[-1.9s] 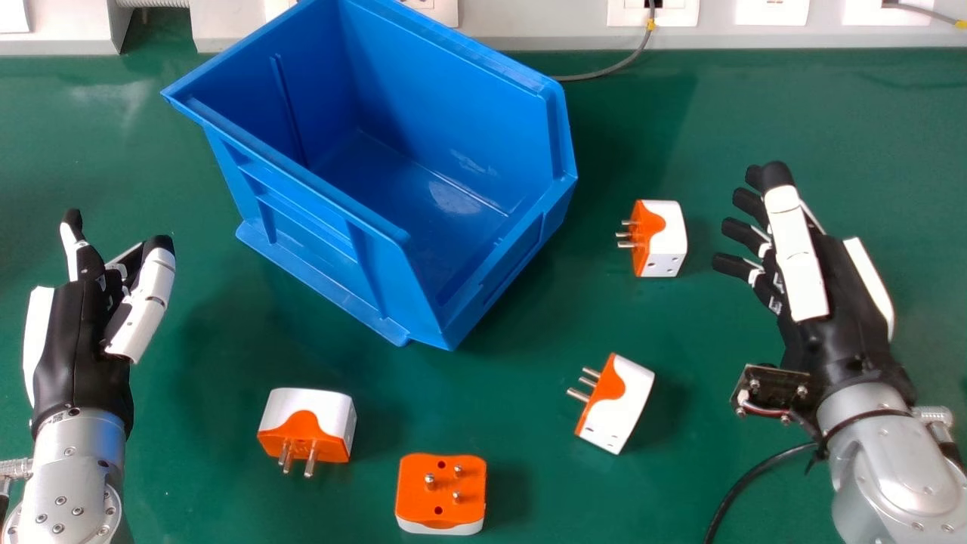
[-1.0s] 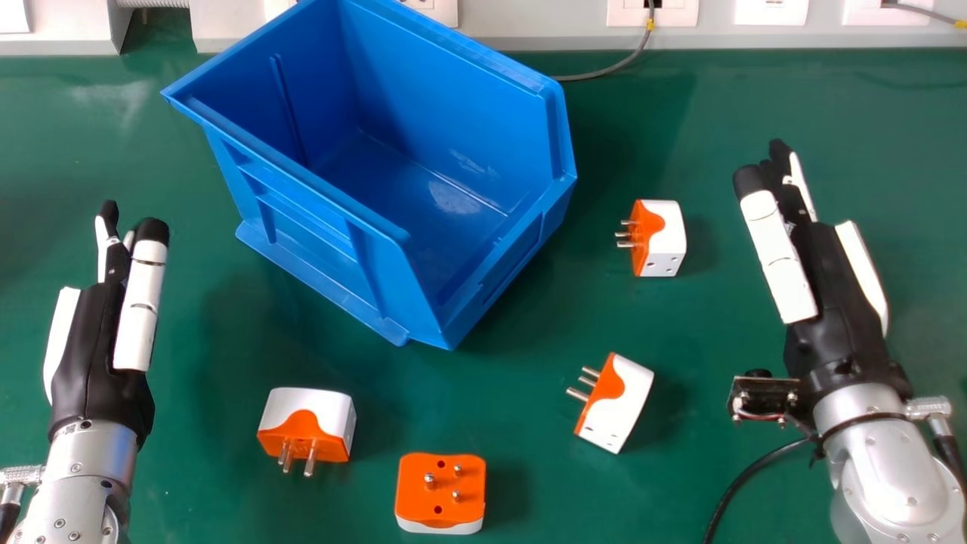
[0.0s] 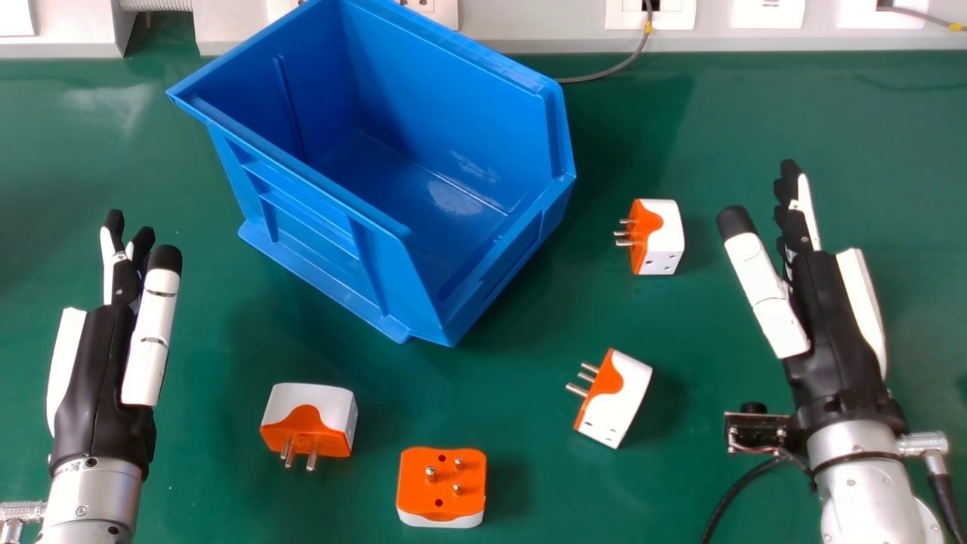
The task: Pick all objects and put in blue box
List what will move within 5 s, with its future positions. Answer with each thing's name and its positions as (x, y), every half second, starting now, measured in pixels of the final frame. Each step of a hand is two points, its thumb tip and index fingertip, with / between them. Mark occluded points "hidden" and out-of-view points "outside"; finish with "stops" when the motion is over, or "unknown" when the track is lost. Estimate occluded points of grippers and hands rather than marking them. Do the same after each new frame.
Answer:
right robot hand: (730, 215)/(789, 166) (647, 322)/(733, 228) (593, 397)/(681, 267) (561, 420)/(651, 286) (562, 439)/(649, 301) (574, 462)/(641, 308) (601, 476)/(633, 305) (601, 473)/(626, 306) (599, 473)/(613, 309) (597, 471)/(600, 325) (598, 479)/(598, 334)

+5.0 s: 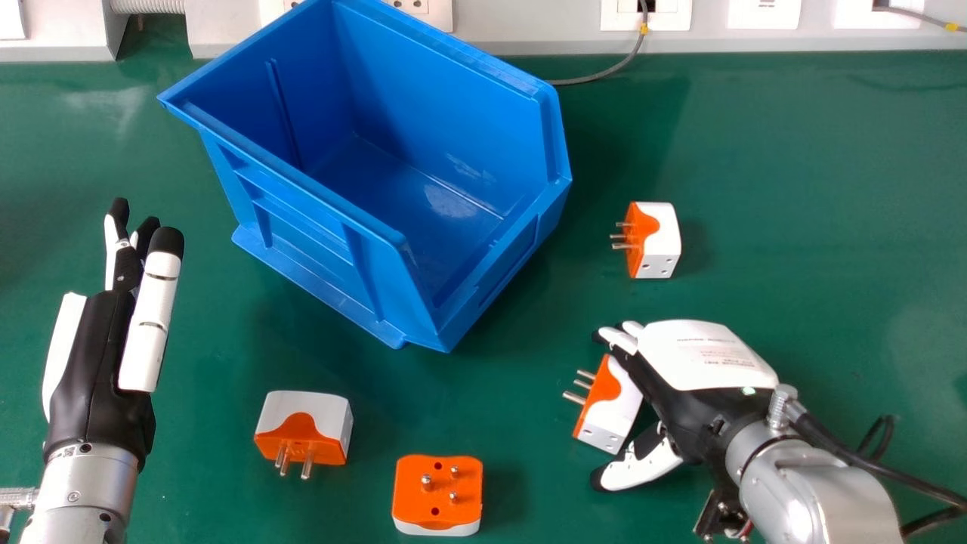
orange and white plug adapter: (609, 403) (609, 402) (610, 393) (611, 392) (613, 404) (616, 399) (622, 368) (613, 284) (563, 177) (487, 97) (413, 79)
left robot hand: (169, 234)/(121, 204) (171, 233)/(122, 204) (173, 235)/(126, 205) (172, 235)/(125, 207) (170, 233)/(121, 208) (173, 227)/(120, 203) (175, 222)/(123, 199) (174, 214)/(126, 193) (179, 211)/(132, 190) stops
right robot hand: (598, 479)/(598, 334) (600, 471)/(598, 337) (608, 453)/(599, 335) (617, 448)/(601, 338) (625, 467)/(609, 348) (627, 462)/(614, 345) (629, 430)/(623, 313) (618, 348)/(618, 225) (569, 242)/(566, 114) (497, 160)/(487, 34) (429, 136)/(411, 18)

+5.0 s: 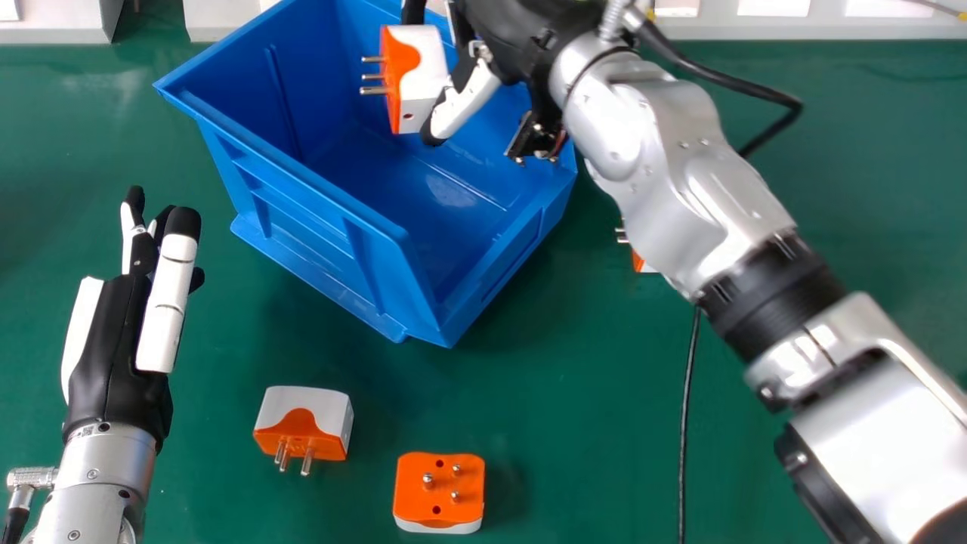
orange and white plug adapter: (413, 79) (391, 109) (393, 157) (402, 182) (422, 214) (431, 222) stops
left robot hand: (184, 213)/(135, 192) (189, 216)/(140, 194) (205, 209)/(150, 188) (228, 206)/(165, 181) (241, 209)/(176, 185) (244, 211)/(178, 187) (251, 204)/(183, 180) (245, 200)/(181, 177) (236, 198)/(175, 177) (227, 197)/(167, 176) (218, 196)/(159, 175)
right robot hand: (429, 136)/(411, 18) (414, 161)/(388, 51) (418, 204)/(391, 103) (428, 229)/(399, 132) (434, 240)/(393, 136) (424, 232)/(402, 155) (420, 214)/(415, 150) (446, 185)/(446, 116) (498, 180)/(507, 93) (580, 214)/(602, 97) (662, 248)/(698, 100)

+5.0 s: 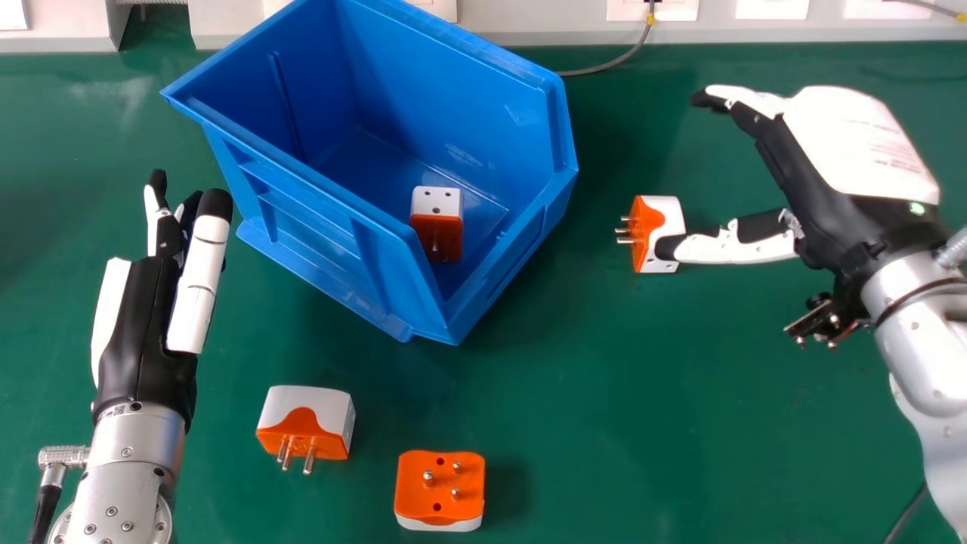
left robot hand: (218, 196)/(159, 175) (216, 194)/(160, 174) (214, 193)/(158, 174) (211, 193)/(155, 174) (207, 193)/(152, 174) (205, 192)/(150, 173) (203, 189)/(148, 170) (196, 192)/(142, 174) (190, 196)/(138, 178) (183, 201)/(131, 183) (179, 204)/(126, 187)
right robot hand: (662, 248)/(698, 100) (656, 269)/(682, 116) (659, 280)/(670, 136) (666, 287)/(660, 156) (667, 295)/(648, 176) (654, 300)/(636, 188) (648, 300)/(632, 192) (653, 298)/(634, 193) (664, 298)/(637, 193) (679, 295)/(645, 194) (689, 293)/(650, 199)

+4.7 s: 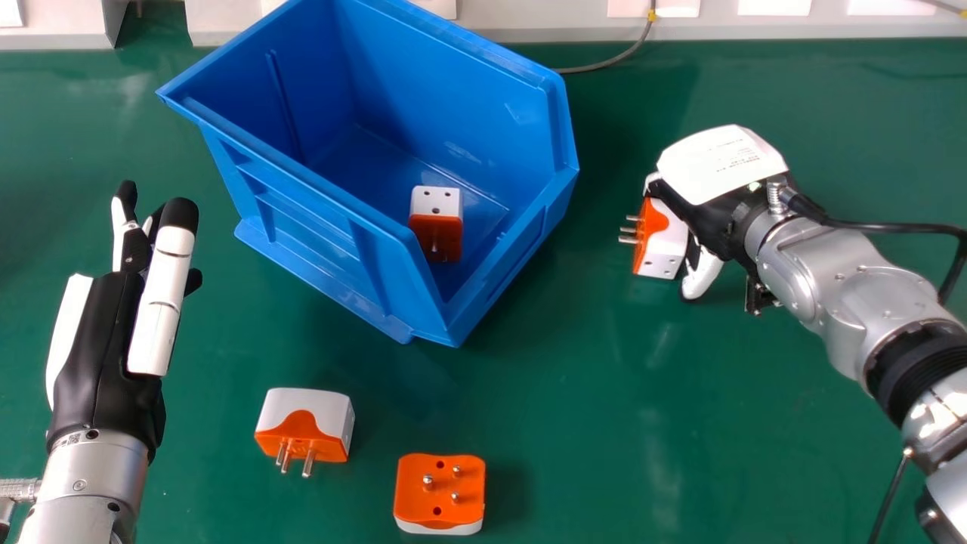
right robot hand: (687, 293)/(648, 195) (690, 293)/(651, 201) (693, 293)/(654, 208) (692, 296)/(658, 212) (691, 296)/(660, 212) (683, 297)/(658, 210) (671, 300)/(655, 209) (662, 303)/(652, 207) (660, 307)/(651, 209) (654, 310)/(645, 211) (638, 312)/(635, 221)

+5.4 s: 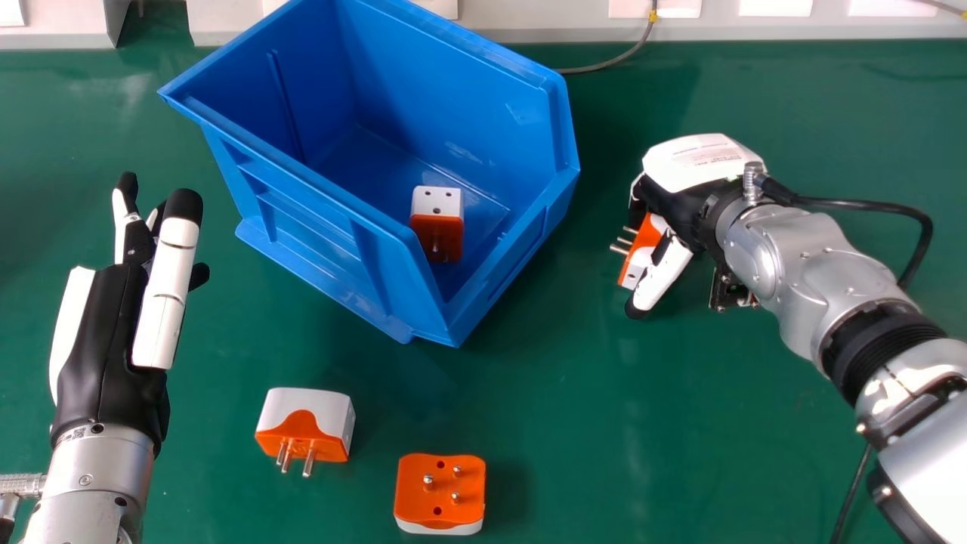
orange and white plug adapter: (650, 255) (663, 257) (668, 257) (668, 243) (668, 221) (596, 199) (524, 177) (464, 160) (448, 157) (432, 155) (426, 157)
left robot hand: (184, 195)/(128, 178) (184, 195)/(128, 178) (186, 192)/(127, 174) (186, 192)/(128, 174) (189, 192)/(131, 177) (199, 188)/(140, 172) (209, 183)/(149, 168) (217, 180)/(156, 165) stops
right robot hand: (635, 310)/(636, 221) (674, 308)/(644, 224) (678, 308)/(647, 224) (675, 290)/(648, 209) (677, 277)/(644, 184) (609, 258)/(569, 160) (541, 239)/(494, 135) (484, 222)/(431, 115) (471, 215)/(420, 116) (458, 208)/(408, 117) (455, 207)/(403, 121)

